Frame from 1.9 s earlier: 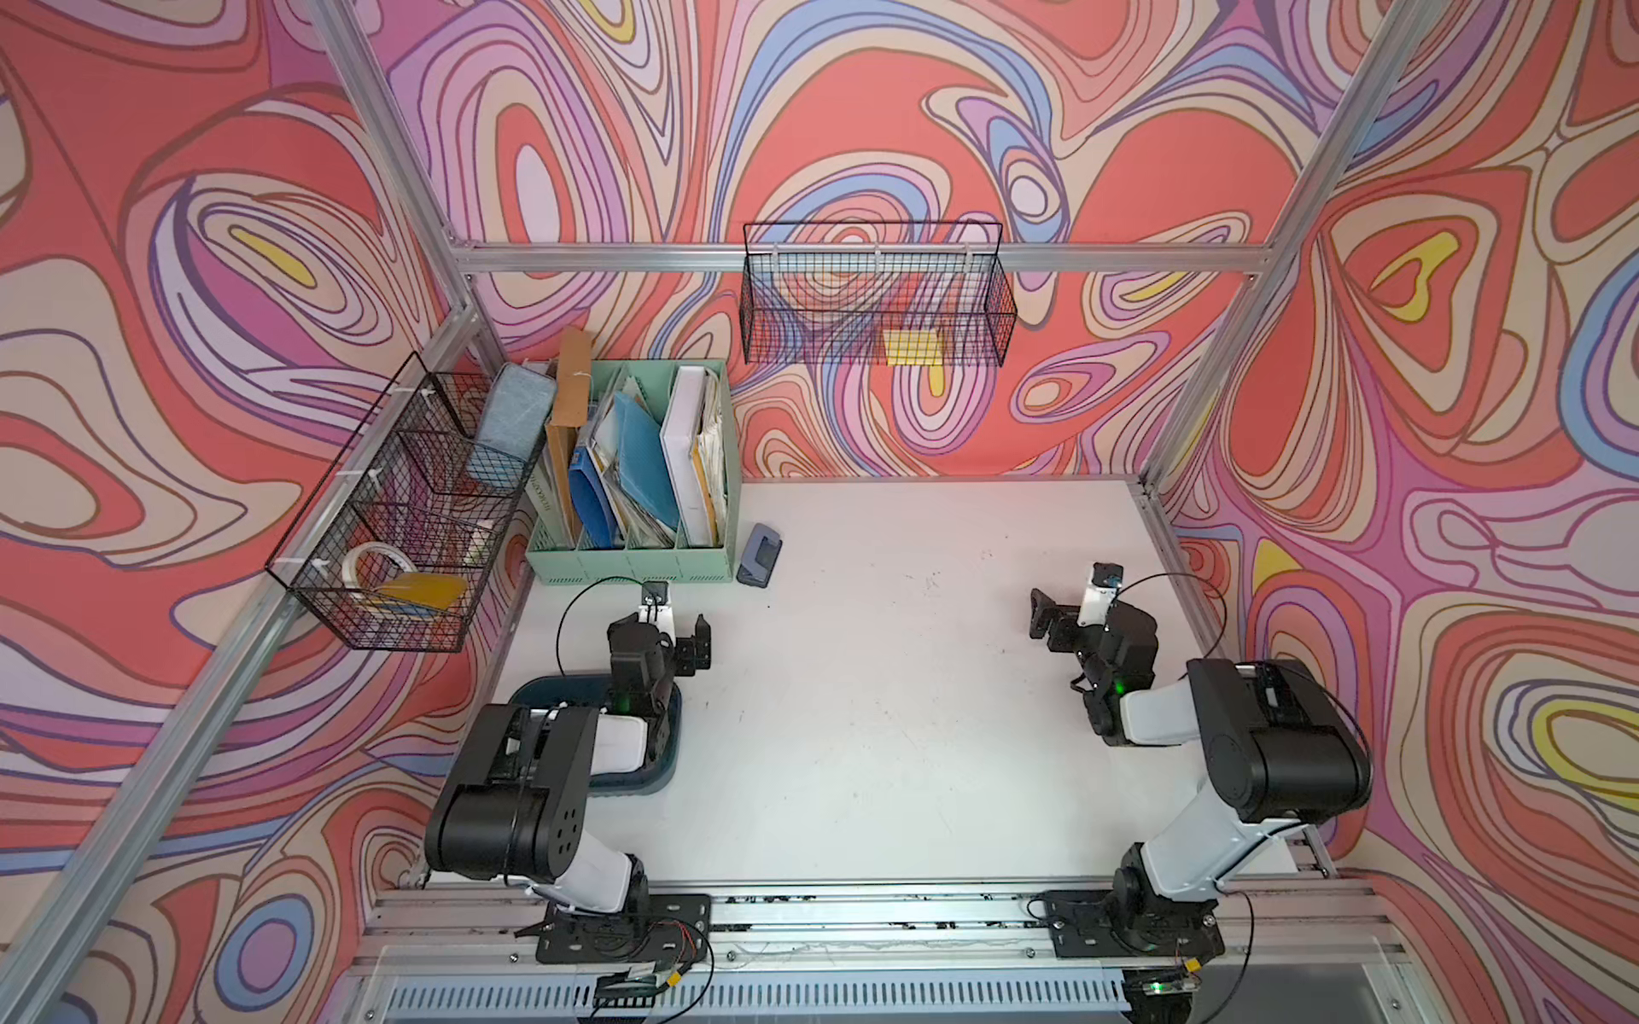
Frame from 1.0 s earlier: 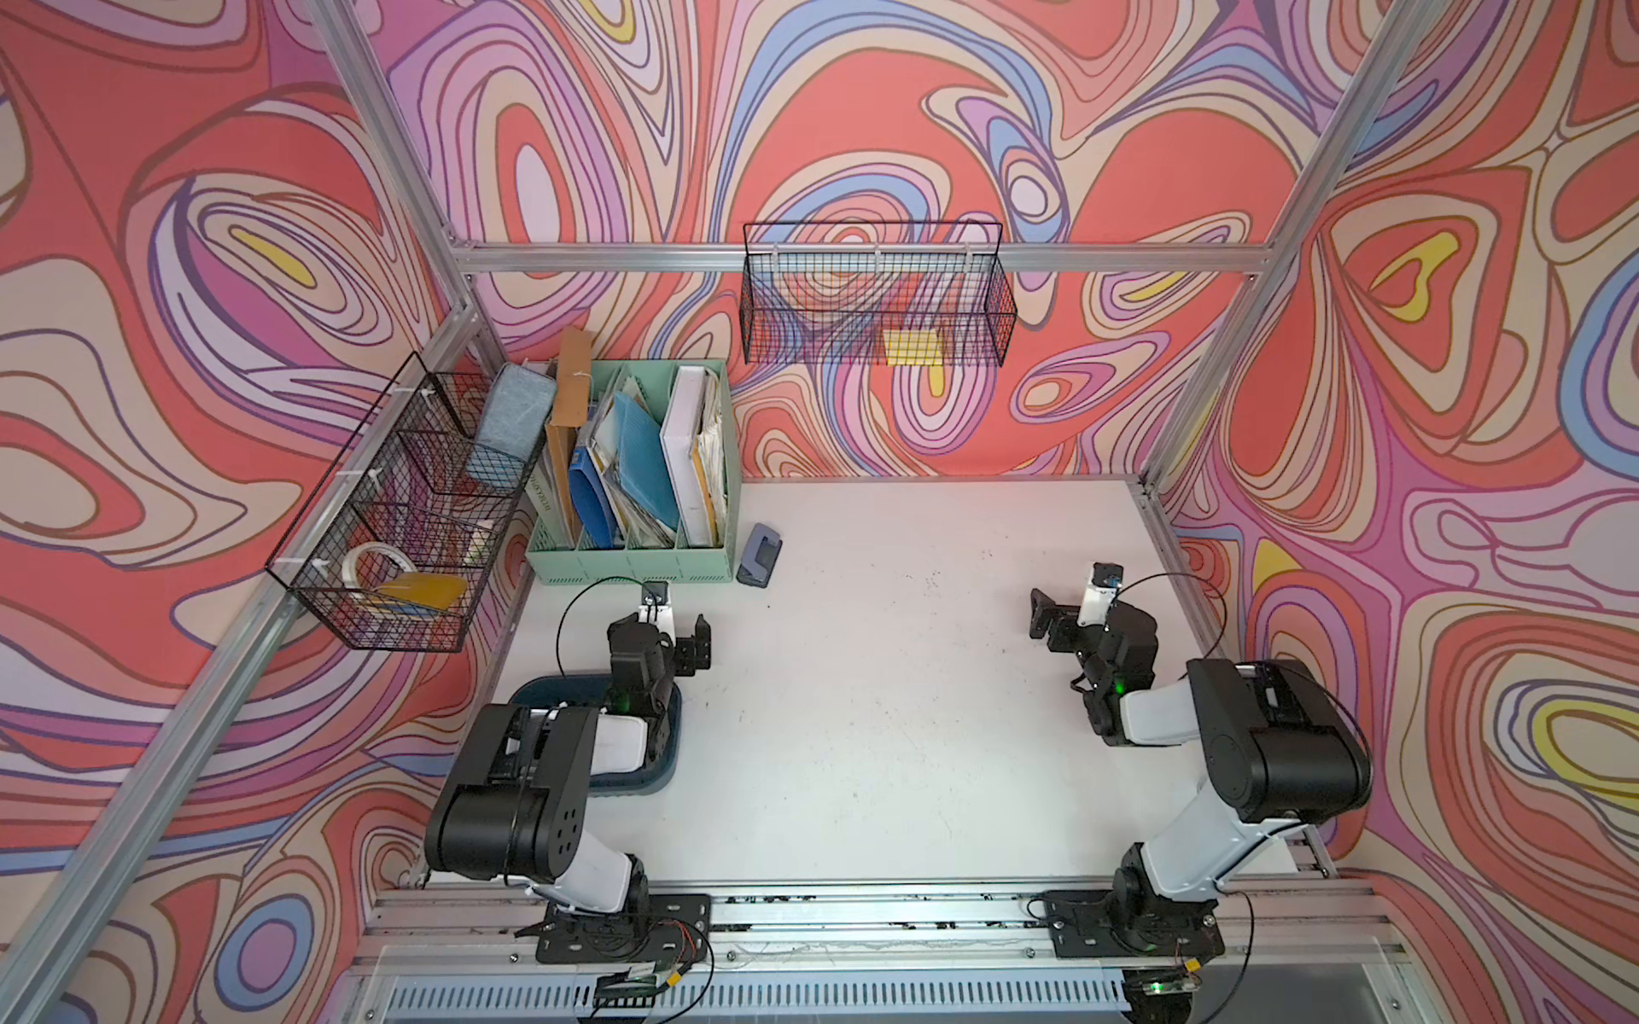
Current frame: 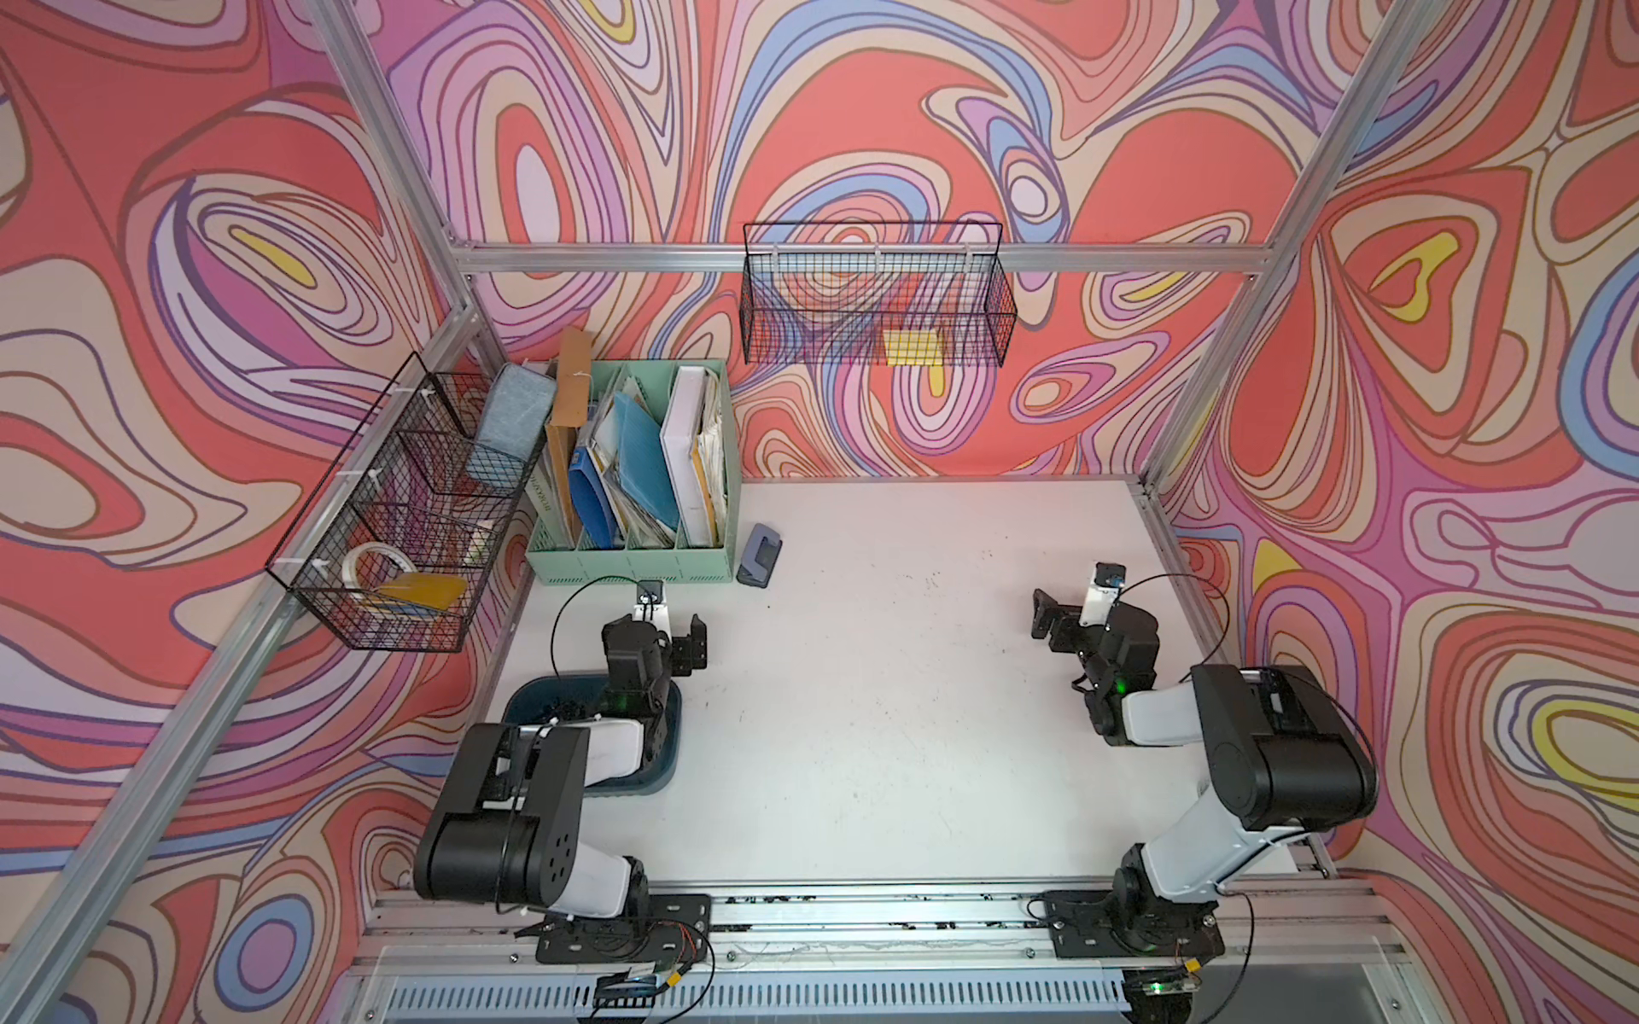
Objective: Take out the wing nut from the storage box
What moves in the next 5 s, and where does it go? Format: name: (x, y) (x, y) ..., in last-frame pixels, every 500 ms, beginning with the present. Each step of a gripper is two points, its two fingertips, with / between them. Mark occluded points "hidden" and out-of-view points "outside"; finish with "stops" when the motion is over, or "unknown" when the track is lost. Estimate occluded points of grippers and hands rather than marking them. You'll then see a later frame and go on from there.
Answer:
dark teal storage box: (589, 732) (589, 732) (589, 732) (589, 732) (661, 727) (765, 708) (763, 701) (766, 701) (781, 697) (826, 677) (857, 664)
black wing nut: hidden hidden hidden hidden hidden hidden (740, 691) (742, 690) (755, 686) (816, 665) (877, 653)
black wing nut: hidden hidden hidden hidden hidden hidden (730, 699) (733, 697) (747, 693) (807, 668) (867, 653)
black wing nut: hidden hidden hidden hidden hidden (722, 720) (722, 709) hidden hidden (819, 658) (846, 654)
black wing nut: hidden hidden hidden hidden hidden (717, 734) (720, 727) (723, 730) (736, 727) (786, 684) (831, 656)
robot's left gripper: (634, 618)/(695, 618) (590, 577)/(656, 554) (616, 673)/(668, 646) (656, 726)/(709, 703) (747, 700)/(800, 689) (825, 659)/(886, 655) (678, 682)/(734, 667) (657, 734)/(695, 721) (699, 728)/(718, 723) (755, 678)/(759, 677) (774, 676)/(778, 675)
robot's right gripper: (1038, 593)/(1097, 598) (1087, 497)/(1142, 526) (1052, 511)/(1100, 542) (1001, 520)/(1052, 544) (978, 530)/(1029, 550) (972, 547)/(1025, 567) (941, 546)/(995, 561) (918, 544)/(974, 556) (913, 549)/(969, 560) (915, 564)/(972, 575) (921, 575)/(978, 584)

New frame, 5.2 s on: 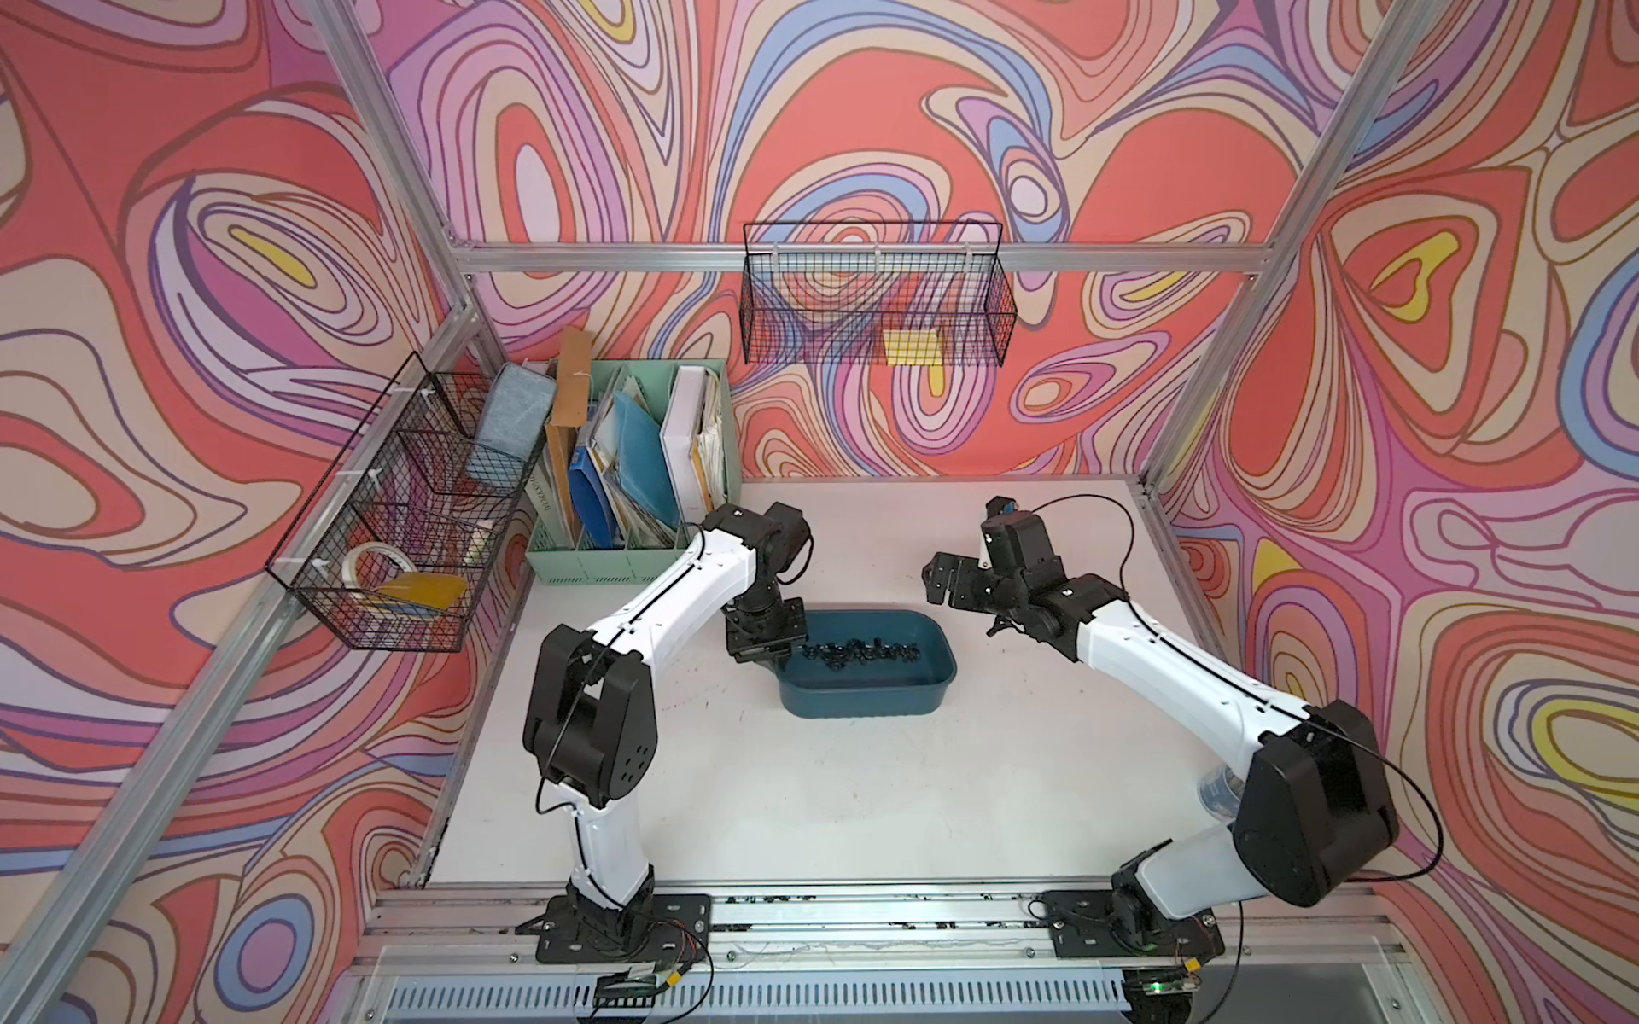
dark teal storage box: (866, 660) (884, 607) (897, 598) stops
black wing nut: (907, 650) (922, 591) (934, 585) hidden hidden hidden hidden hidden (922, 586) (925, 584) (950, 596)
black wing nut: (896, 650) (912, 591) (924, 585) hidden hidden hidden hidden hidden hidden hidden (932, 581)
black wing nut: (871, 650) (889, 591) (897, 585) stops
black wing nut: (850, 650) (868, 591) (880, 585) stops
robot's left gripper: (779, 670)/(784, 669) (808, 614)/(812, 613) (824, 600)/(828, 599) (831, 598)/(841, 597) (804, 577)/(860, 569) (765, 566)/(824, 551) (762, 570)/(821, 554) stops
robot's right gripper: (927, 573)/(985, 582) (941, 570)/(1003, 578) (942, 570)/(1004, 577) (925, 570)/(985, 577) (914, 567)/(959, 569) (908, 575)/(933, 574) (919, 577)/(935, 576) (915, 575)/(927, 574) (906, 579)/(917, 578) (911, 578)/(913, 578) (933, 567)/(936, 567)

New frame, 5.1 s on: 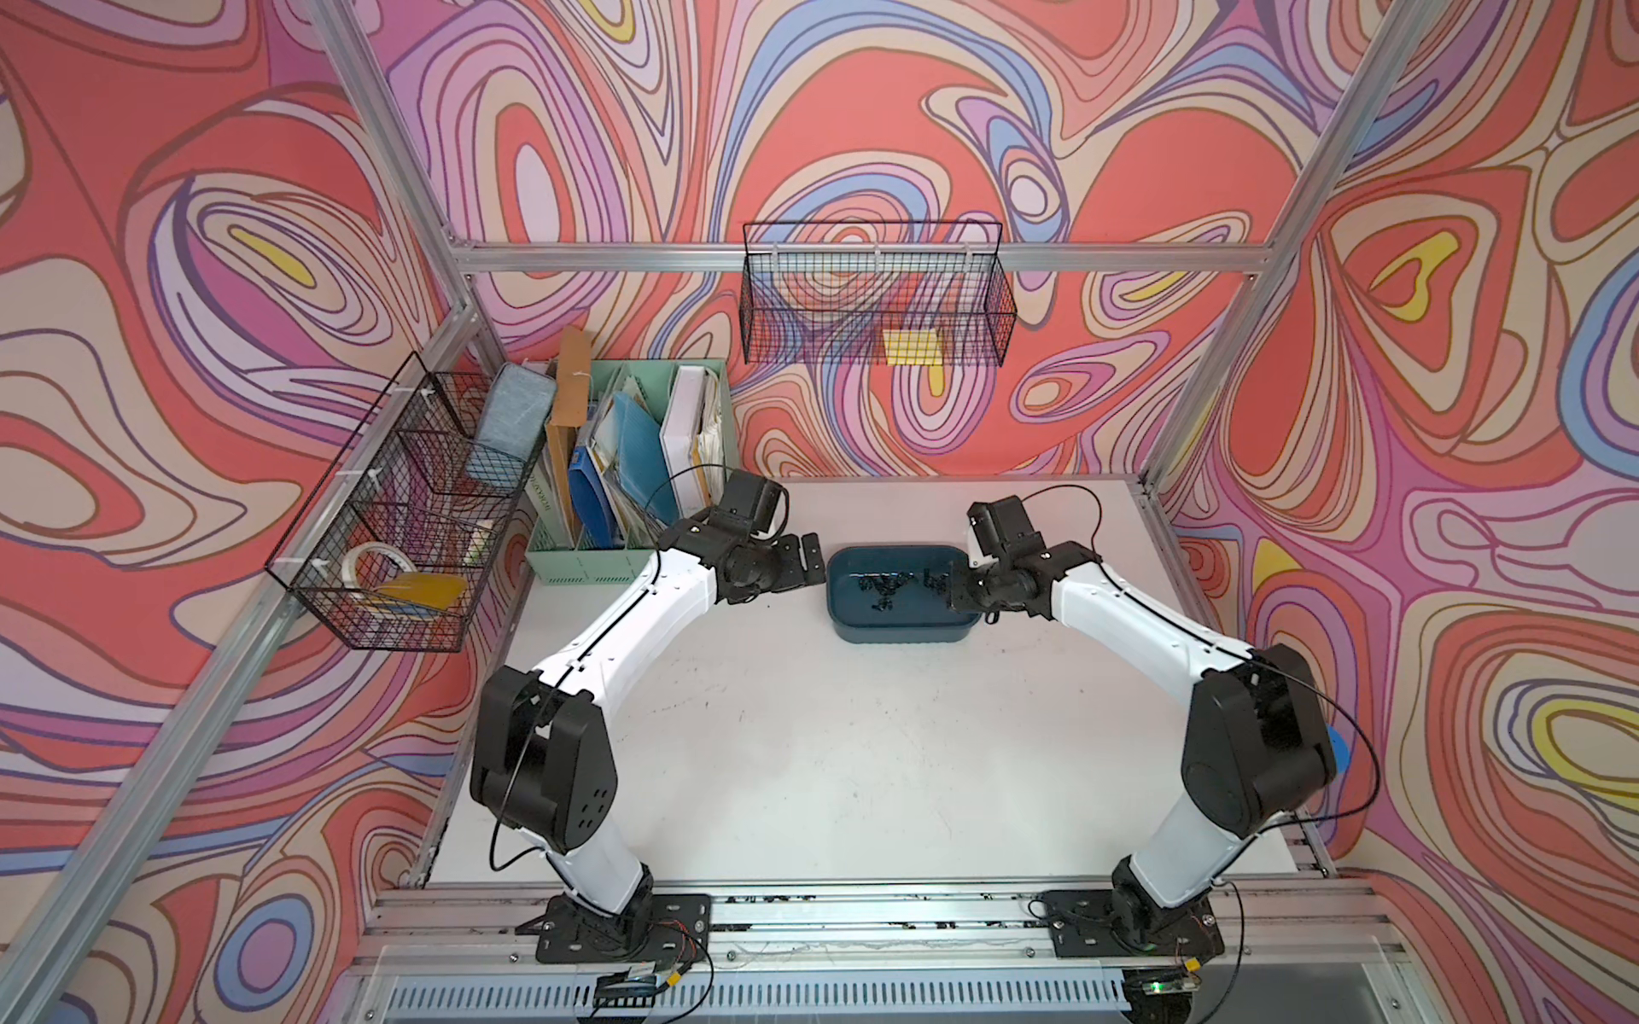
black wing nut: (955, 599) (965, 637) (976, 676) (973, 689) (971, 701) stops
robot's right gripper: (955, 592)/(957, 593) (973, 632)/(976, 632) (982, 670)/(985, 670) (975, 695)/(978, 695) (965, 695)/(987, 697) (945, 629)/(981, 632) (910, 596)/(953, 596) (895, 576)/(930, 574) (919, 578)/(942, 578) (917, 570)/(931, 570) (923, 573)/(925, 573)

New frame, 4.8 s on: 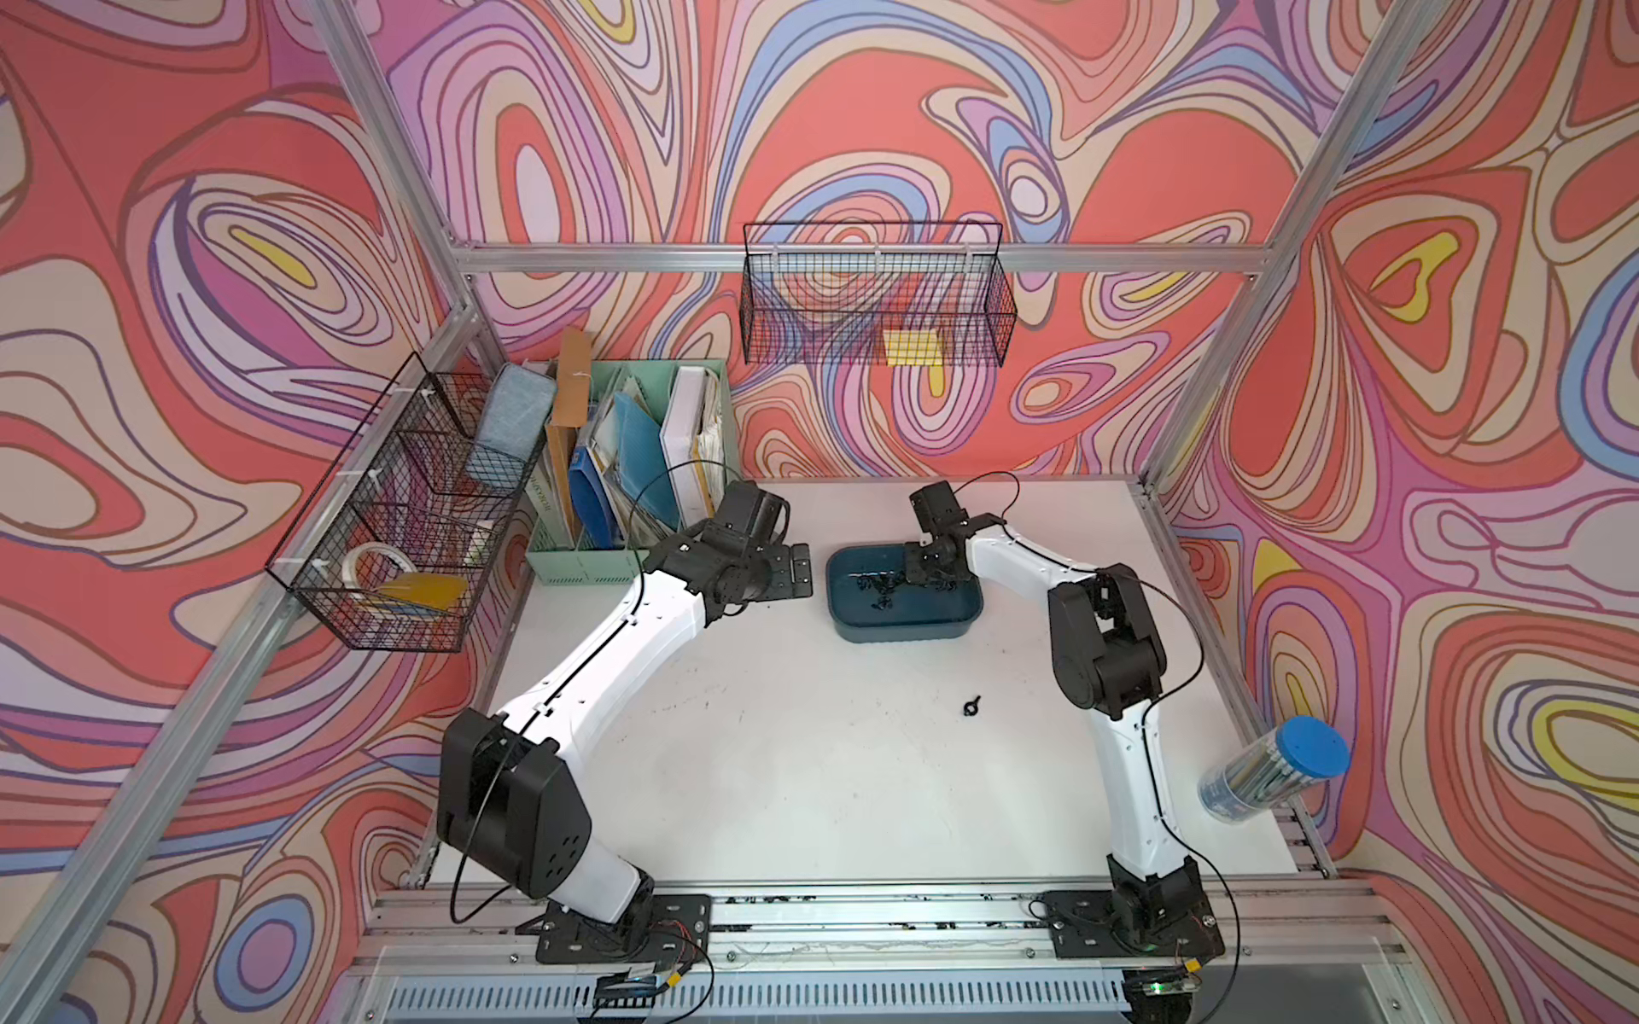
black wing nut: (925, 579) (932, 576) (942, 602) (940, 657) (940, 687) (946, 704) stops
robot's right gripper: (921, 571)/(923, 571) (931, 571)/(934, 571) (945, 596)/(948, 596) (949, 647)/(952, 648) (951, 688)/(953, 688) (947, 697)/(950, 698) (946, 700)/(953, 700) (926, 644)/(947, 644) (899, 596)/(916, 595) (898, 589)/(910, 588) (889, 585)/(900, 583)

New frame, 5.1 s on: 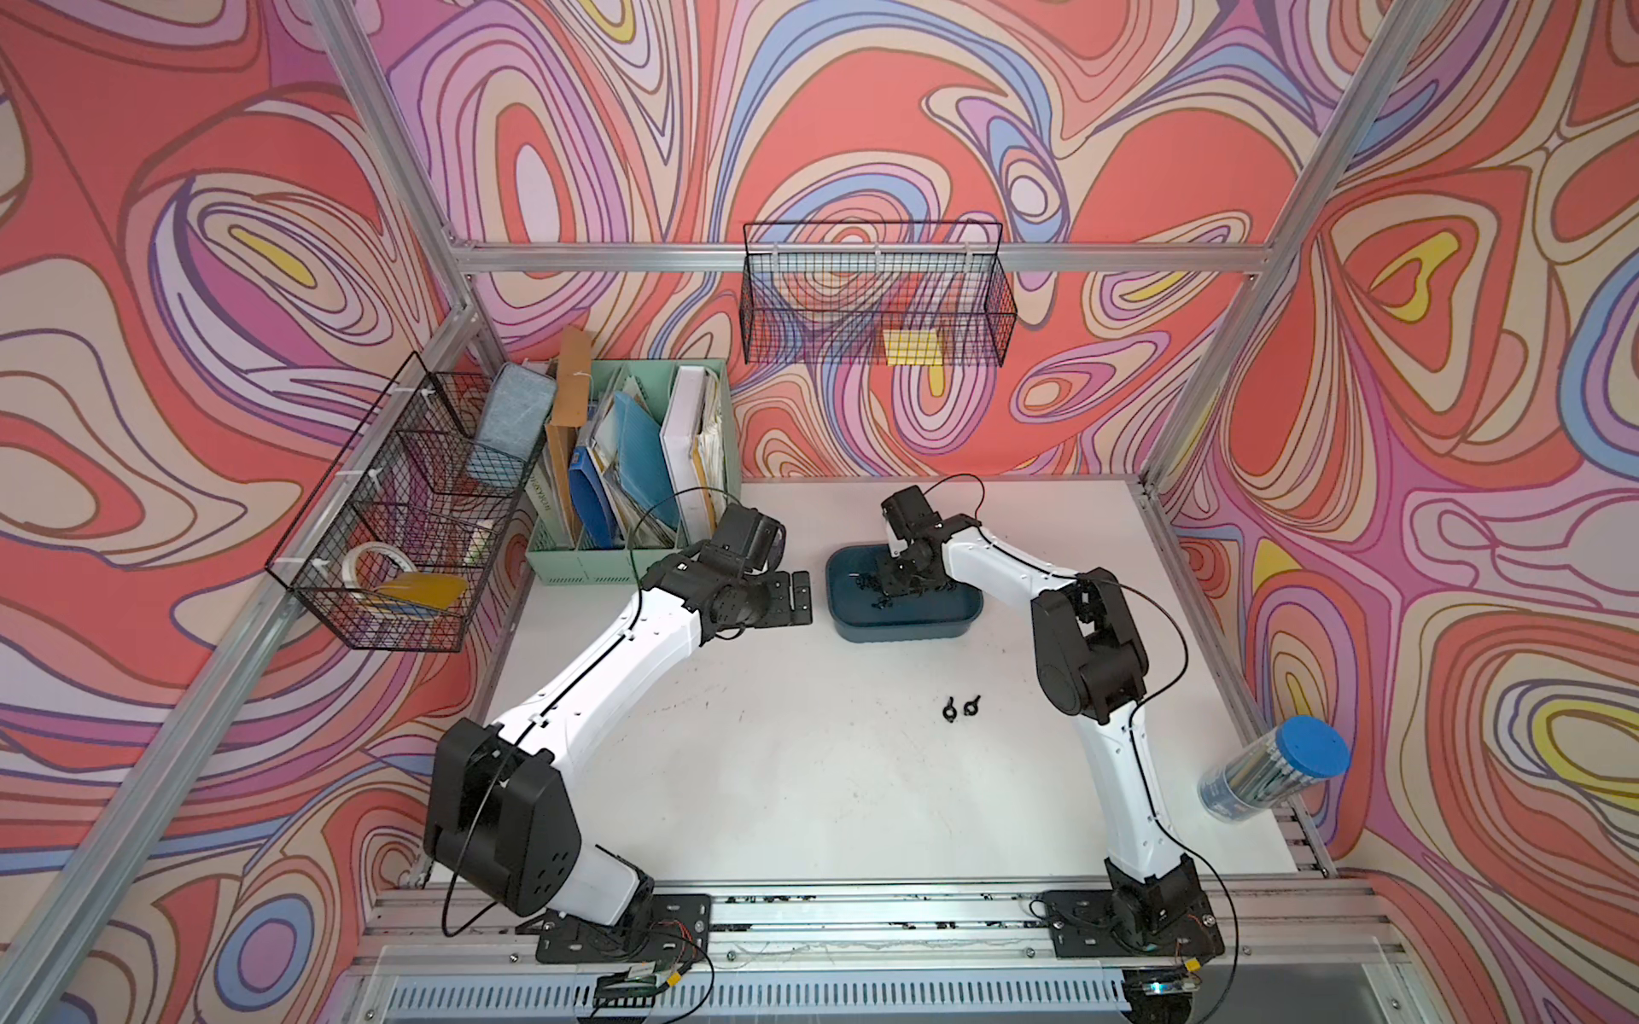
black wing nut: (899, 581) (899, 581) (914, 594) (918, 647) (922, 701) stops
robot's left gripper: (743, 609)/(807, 602) (742, 609)/(806, 602) (745, 621)/(808, 616) (752, 628)/(814, 623) (750, 649)/(812, 643) (749, 654)/(811, 647) (749, 654)/(811, 647) (749, 654)/(811, 647) (747, 654)/(809, 647) (752, 633)/(813, 626) (759, 617)/(821, 612)
robot's right gripper: (890, 584)/(898, 583) (893, 585)/(895, 585) (911, 597)/(913, 597) (924, 654)/(927, 654) (929, 705)/(932, 705) (932, 717)/(935, 717) (934, 720)/(937, 720) (929, 723)/(940, 723) (917, 697)/(943, 697) (884, 612)/(904, 610) (880, 580)/(892, 579)

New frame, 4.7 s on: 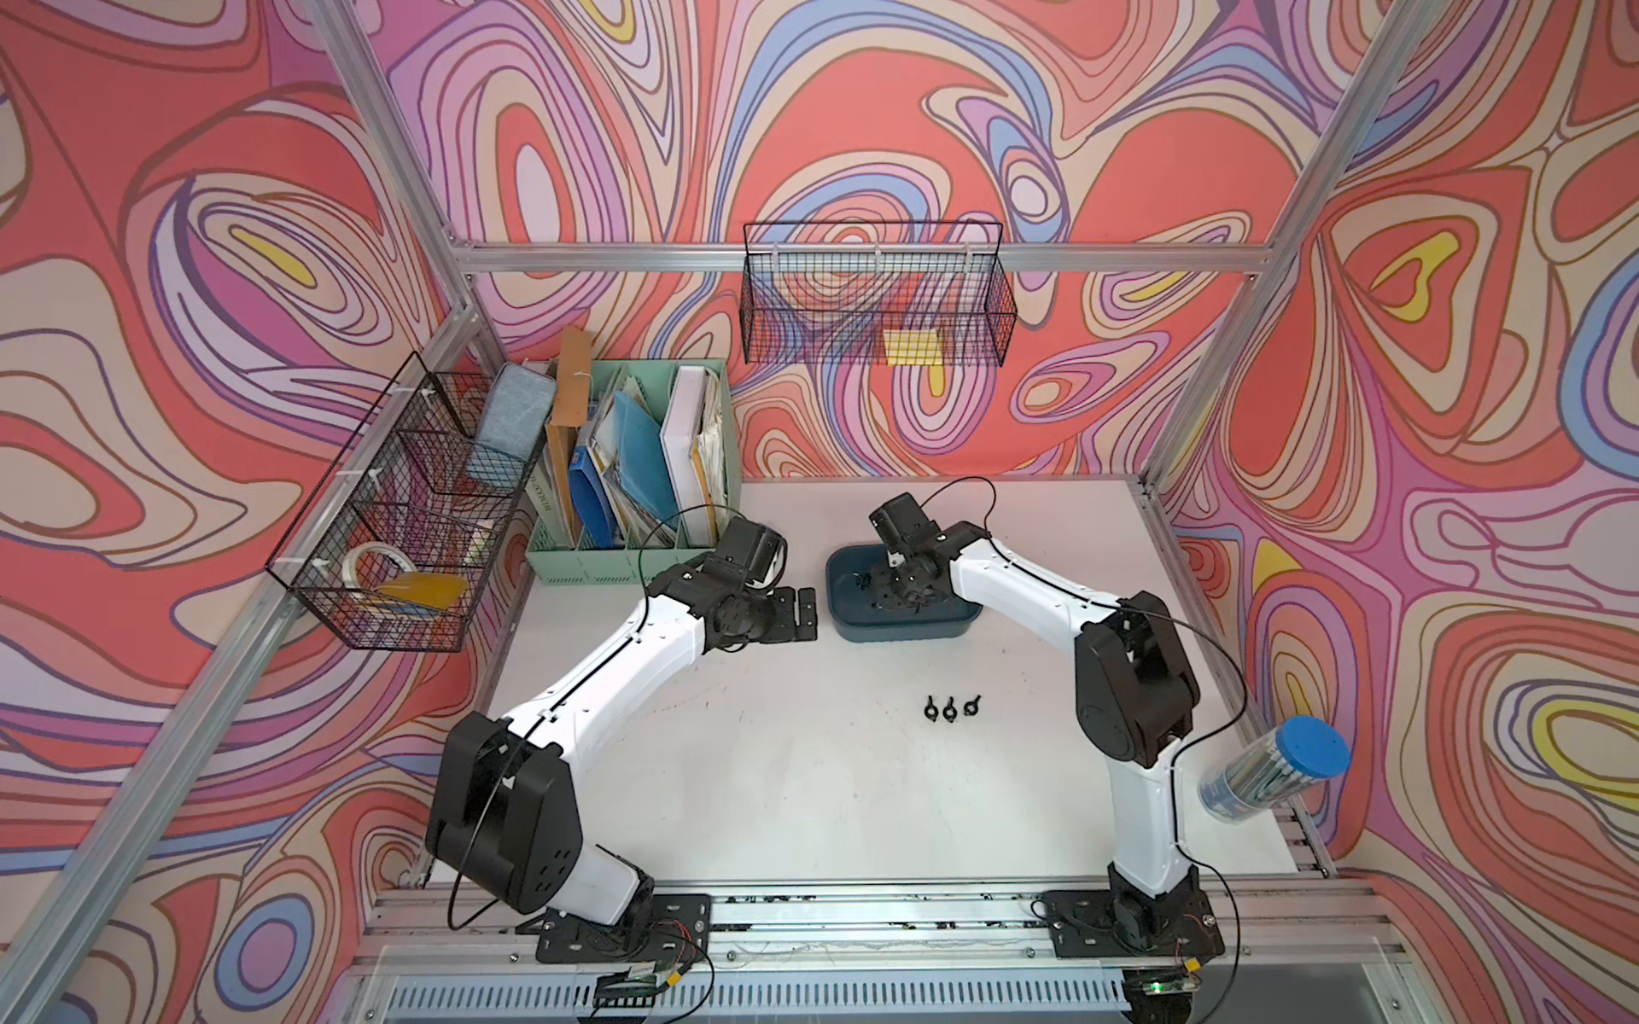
black wing nut: (884, 581) (884, 581) (884, 581) (884, 581) (894, 581) (903, 601) (913, 648) (911, 689) (909, 709) stops
robot's right gripper: (886, 595)/(899, 594) (876, 578)/(886, 577) (878, 580)/(888, 579) (877, 580)/(879, 580) (890, 586)/(892, 586) (907, 592)/(909, 592) (919, 638)/(922, 638) (917, 690)/(920, 690) (913, 710)/(916, 710) (912, 714)/(917, 714) (905, 696)/(926, 696)

